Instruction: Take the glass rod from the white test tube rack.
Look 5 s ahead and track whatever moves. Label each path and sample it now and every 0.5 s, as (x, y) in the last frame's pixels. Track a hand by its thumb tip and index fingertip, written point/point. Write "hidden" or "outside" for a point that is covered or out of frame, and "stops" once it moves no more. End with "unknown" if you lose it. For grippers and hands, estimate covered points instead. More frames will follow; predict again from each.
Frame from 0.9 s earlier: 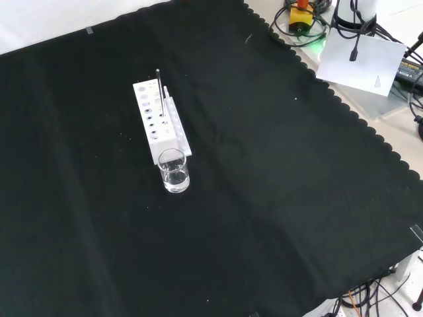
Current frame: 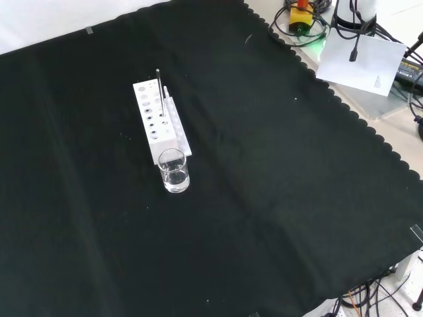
white five-fingered robot hand: outside outside outside outside (194, 26)/(136, 15) (188, 44)/(134, 34) (184, 57)/(133, 51) (181, 70)/(132, 67) (178, 80)/(132, 79) (174, 83)/(135, 84) (169, 84)/(140, 87)

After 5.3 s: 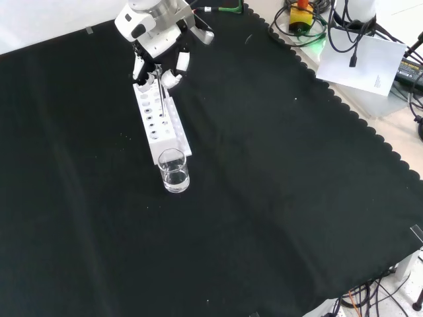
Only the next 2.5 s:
clear glass rod: (162, 106) (160, 105) (162, 101) (163, 79) (163, 57) (170, 45)
white five-fingered robot hand: (166, 84)/(143, 89) (161, 83)/(152, 87) (167, 79)/(157, 81) (169, 55)/(159, 57) (171, 31)/(161, 33) (180, 16)/(169, 17)

